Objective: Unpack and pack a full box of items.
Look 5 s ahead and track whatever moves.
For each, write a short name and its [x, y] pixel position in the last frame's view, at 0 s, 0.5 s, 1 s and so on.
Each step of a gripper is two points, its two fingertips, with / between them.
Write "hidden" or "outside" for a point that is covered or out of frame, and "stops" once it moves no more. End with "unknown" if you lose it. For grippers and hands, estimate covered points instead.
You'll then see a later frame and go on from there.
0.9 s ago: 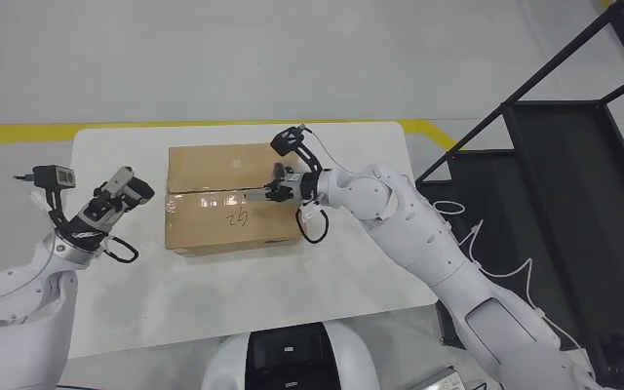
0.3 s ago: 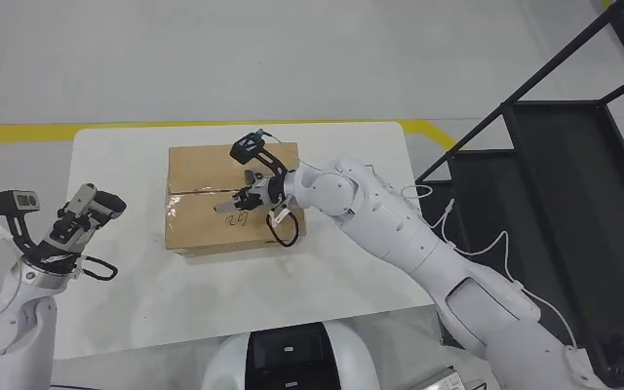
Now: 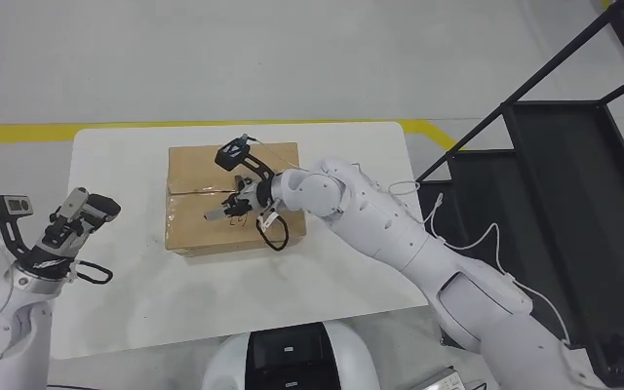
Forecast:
robot's left gripper: [112, 195]/[80, 193] [100, 198]/[64, 198] [117, 202]/[91, 202] [94, 206]/[72, 204] [86, 211]/[62, 209] [88, 203]/[61, 204] [103, 196]/[80, 201] [124, 187]/[98, 191] [161, 184]/[144, 186] [186, 175]/[182, 161] [164, 180]/[159, 170]
robot's right gripper: [204, 218]/[239, 185] [188, 218]/[224, 185] [180, 219]/[217, 187] [162, 225]/[201, 191] [142, 217]/[183, 184] [142, 193]/[183, 169] [172, 194]/[212, 183] [191, 179]/[225, 176] [209, 175]/[236, 175] [273, 165]/[282, 161] [298, 165]/[296, 162]

